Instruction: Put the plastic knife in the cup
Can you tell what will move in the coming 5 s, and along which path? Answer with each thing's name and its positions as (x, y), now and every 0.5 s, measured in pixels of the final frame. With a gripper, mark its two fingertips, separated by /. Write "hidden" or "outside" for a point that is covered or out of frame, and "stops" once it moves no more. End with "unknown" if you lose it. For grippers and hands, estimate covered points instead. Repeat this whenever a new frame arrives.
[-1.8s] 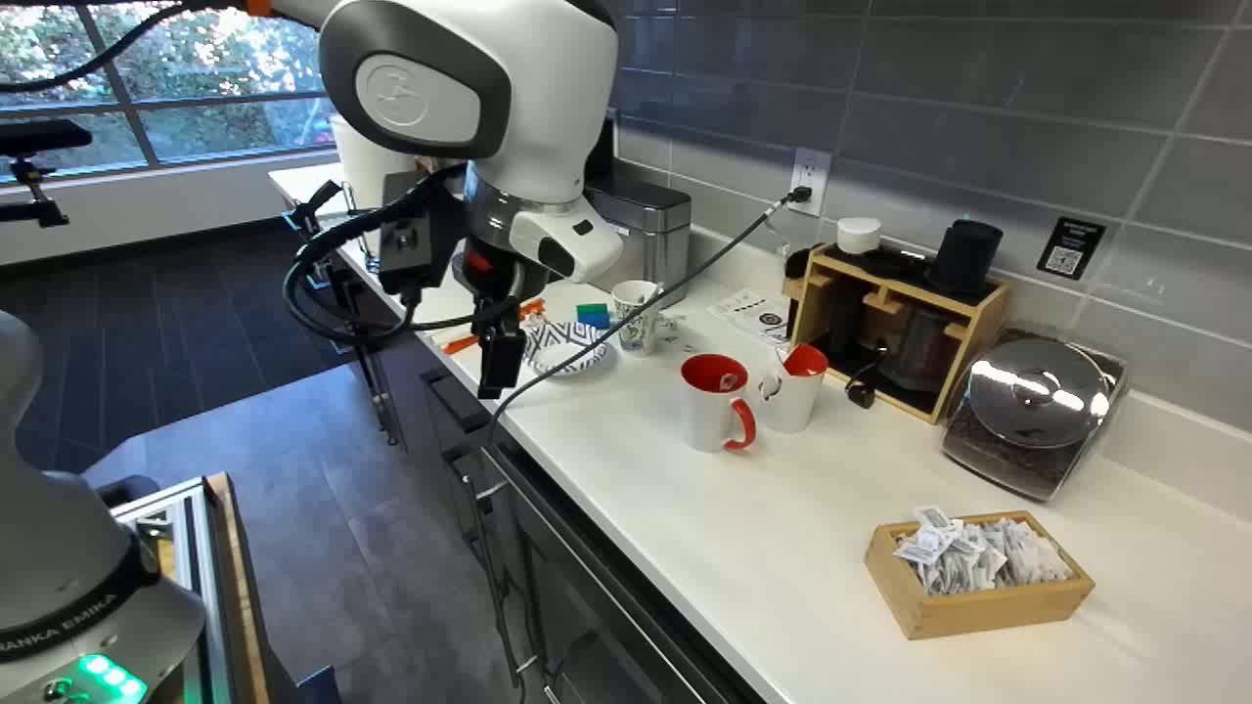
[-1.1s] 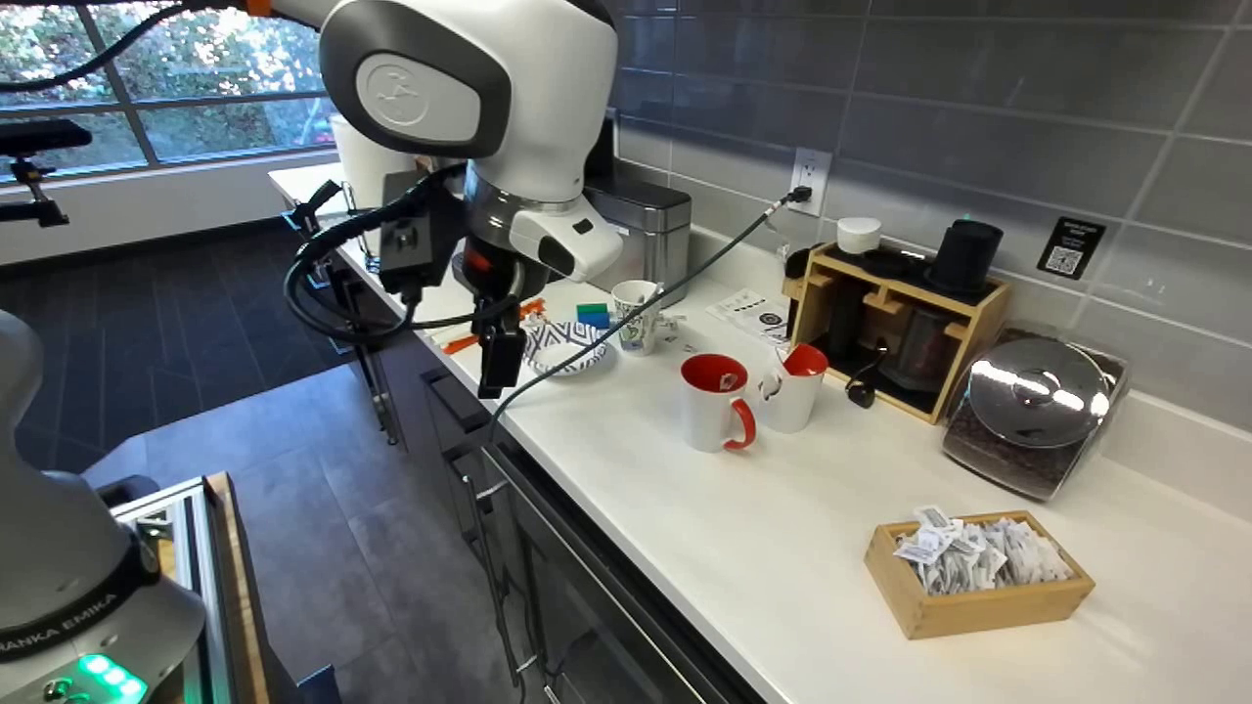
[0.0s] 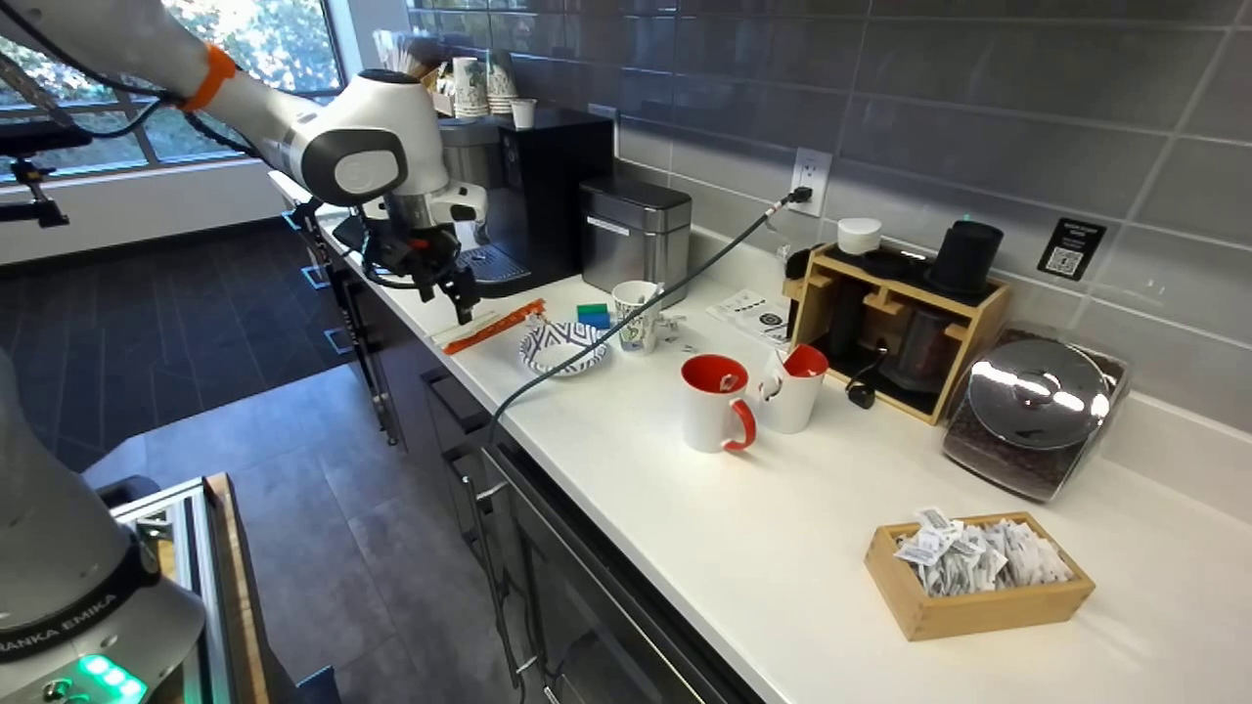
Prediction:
white plastic knife: (469, 329) (469, 329) (469, 329) (469, 329) (470, 328) (472, 324) (475, 320) (491, 289) (512, 249) (520, 213) (524, 207)
orange paper-wrapped stick: (493, 325) (493, 325) (493, 325) (493, 325) (493, 324) (491, 322) (489, 319) (507, 283) (532, 235) (540, 192) (548, 182)
gripper: (466, 322)/(431, 302) (468, 318)/(432, 300) (473, 311)/(434, 307) (503, 309)/(466, 310) (508, 318)/(483, 317) (502, 317)/(497, 317) (498, 313)/(495, 313) (499, 294)/(496, 294) (533, 240)/(530, 239) (539, 192)/(535, 190) (546, 185)/(542, 183)

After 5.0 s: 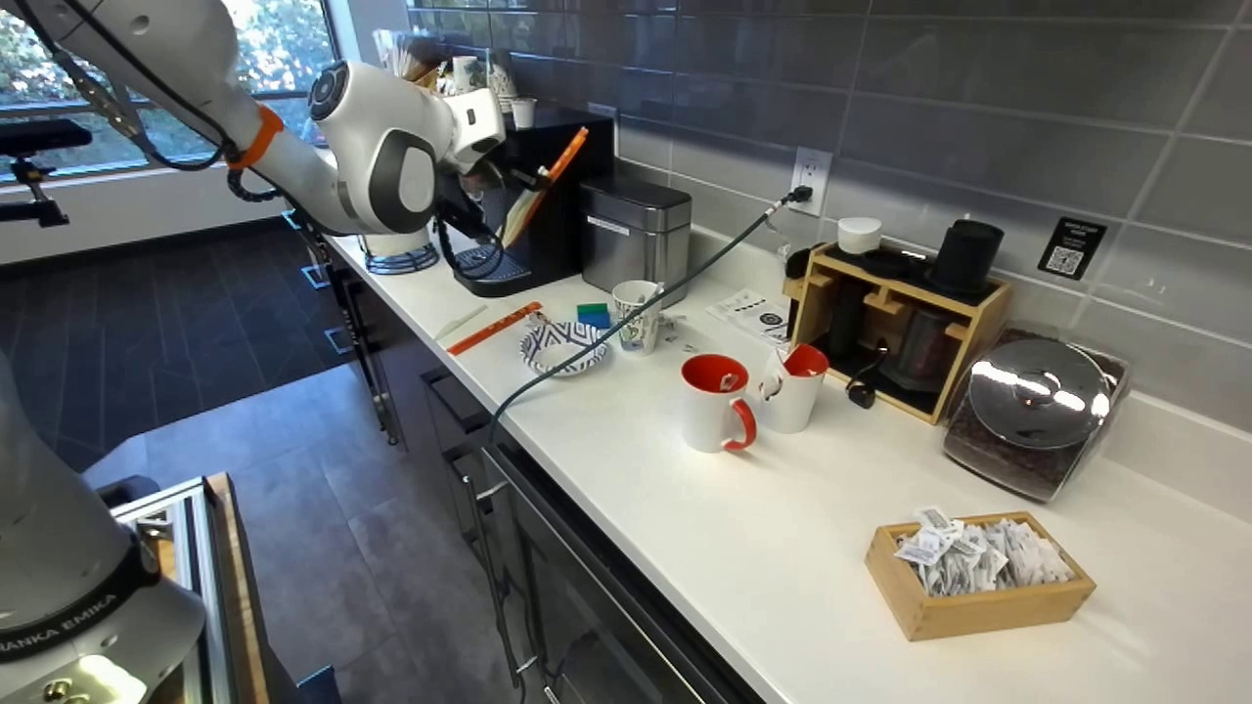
white plastic knife: (524, 207) (603, 196) (595, 207) (608, 200) (608, 199) (608, 199) (608, 199) (620, 186) (629, 177) (622, 202) (614, 227)
orange paper-wrapped stick: (548, 182) (627, 151) (612, 162) (623, 153) (624, 153) (624, 153) (624, 153) (633, 138) (641, 129) (635, 158) (629, 188)
gripper: (546, 185)/(542, 183) (625, 152)/(622, 151) (606, 166)/(603, 165) (618, 158)/(615, 157) (618, 158)/(615, 158) (618, 158)/(615, 158) (618, 158)/(615, 158) (628, 142)/(625, 142) (635, 136)/(633, 137) (619, 205)/(617, 206) (606, 221)/(604, 220)

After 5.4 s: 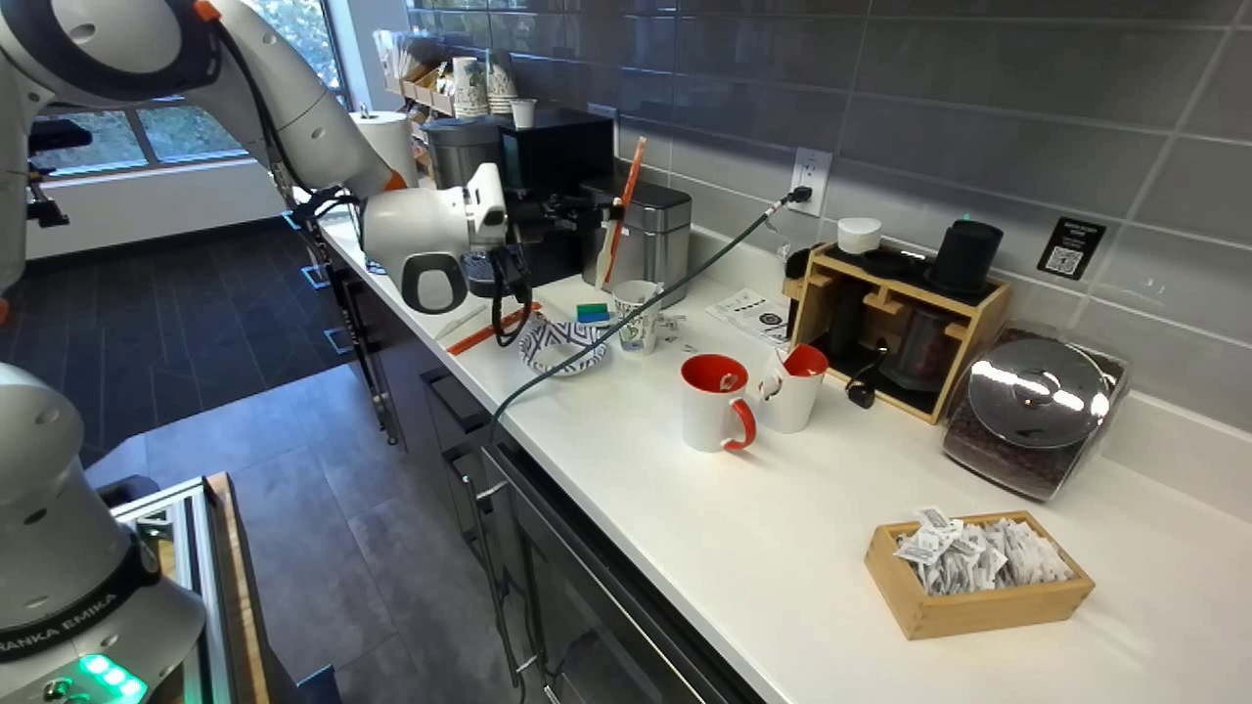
white plastic knife: (608, 246) (619, 258) (625, 266) (626, 268) (628, 262) (634, 255) (635, 249) (641, 256) (648, 266) stops
orange paper-wrapped stick: (624, 211) (635, 221) (641, 228) (642, 231) (644, 226) (650, 216) (652, 210) (658, 215) (663, 235) (661, 276) (661, 276)
gripper: (620, 211)/(618, 210) (631, 215)/(629, 213) (637, 231)/(635, 229) (637, 231)/(635, 229) (638, 225)/(636, 223) (646, 220)/(644, 219) (648, 207)/(645, 205) (652, 211)/(650, 209) (660, 222)/(653, 218) (662, 224)/(643, 213) (646, 186)/(621, 172)

